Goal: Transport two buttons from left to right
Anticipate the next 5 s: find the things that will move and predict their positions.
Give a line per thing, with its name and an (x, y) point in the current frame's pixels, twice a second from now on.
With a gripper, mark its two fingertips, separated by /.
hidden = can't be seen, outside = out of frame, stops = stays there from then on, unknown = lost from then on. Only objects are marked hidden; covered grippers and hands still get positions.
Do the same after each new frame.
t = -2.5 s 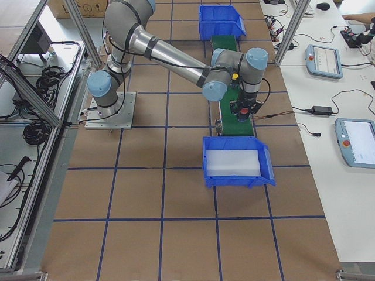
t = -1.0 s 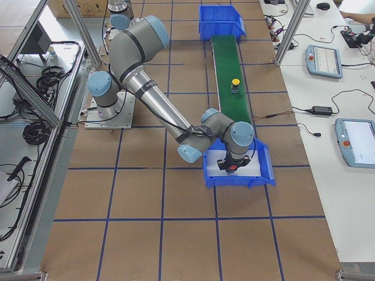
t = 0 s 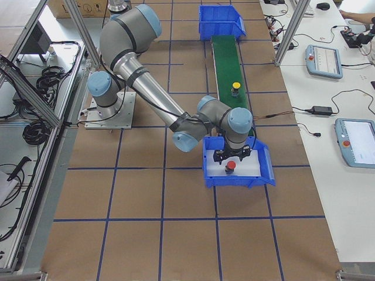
yellow push button: (236, 89) (236, 91) (236, 93) (237, 96) (237, 98) (237, 100) (238, 101) (241, 103) (246, 104) (243, 118) (238, 135)
robot's right gripper: (221, 163)/(240, 160) (227, 138)/(245, 135) (233, 110)/(250, 108) (236, 101)/(252, 100) (233, 100)/(249, 100) (231, 101)/(247, 101) (231, 102)/(246, 102) (235, 104)/(242, 104) (241, 104)/(249, 103) (241, 129)/(250, 129) (234, 149)/(242, 149)

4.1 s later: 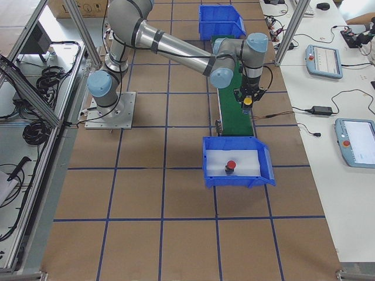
yellow push button: (247, 105) (242, 122) (237, 139) (232, 157) stops
robot's right gripper: (242, 107)/(250, 107) (239, 136)/(248, 136) (232, 151)/(240, 151) (227, 157)/(235, 157) (223, 156)/(239, 156) (217, 141)/(238, 142) (196, 104)/(219, 109) (185, 89)/(205, 98) (189, 67)/(205, 77) (198, 47)/(214, 56) (205, 36)/(218, 45)

